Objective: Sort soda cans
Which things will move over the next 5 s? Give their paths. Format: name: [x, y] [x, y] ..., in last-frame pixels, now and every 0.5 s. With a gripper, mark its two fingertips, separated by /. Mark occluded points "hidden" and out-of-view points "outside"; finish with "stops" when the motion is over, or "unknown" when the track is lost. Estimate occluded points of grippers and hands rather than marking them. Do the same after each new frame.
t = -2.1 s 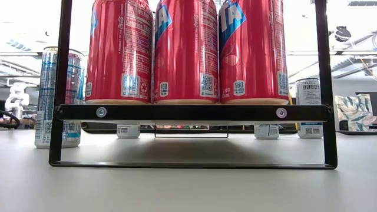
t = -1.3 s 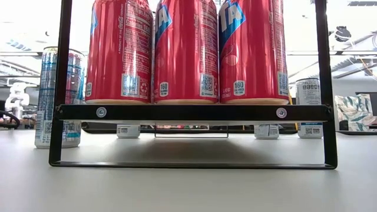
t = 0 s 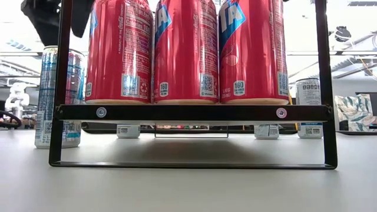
slim silver and blue can: [60, 97] [60, 97] [57, 92] [48, 74] hidden hidden hidden hidden hidden hidden hidden
left gripper: [51, 52]/[80, 37] [47, 68]/[72, 61] [47, 61]/[70, 59] [39, 39]/[60, 38] outside outside outside outside outside outside outside

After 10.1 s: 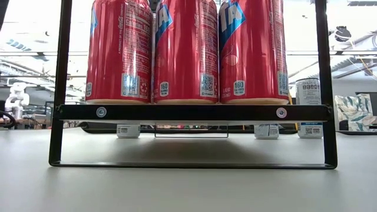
right gripper: outside outside outside outside outside outside outside outside outside [247, 59]/[268, 59] [242, 69]/[263, 69]

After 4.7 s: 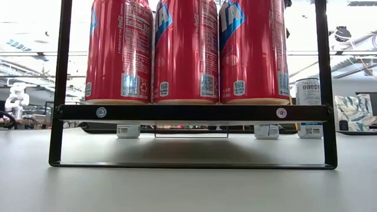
right gripper: [247, 59]/[268, 59] [239, 77]/[259, 77] outside outside outside outside outside [244, 47]/[262, 50] [247, 29]/[265, 32] outside outside

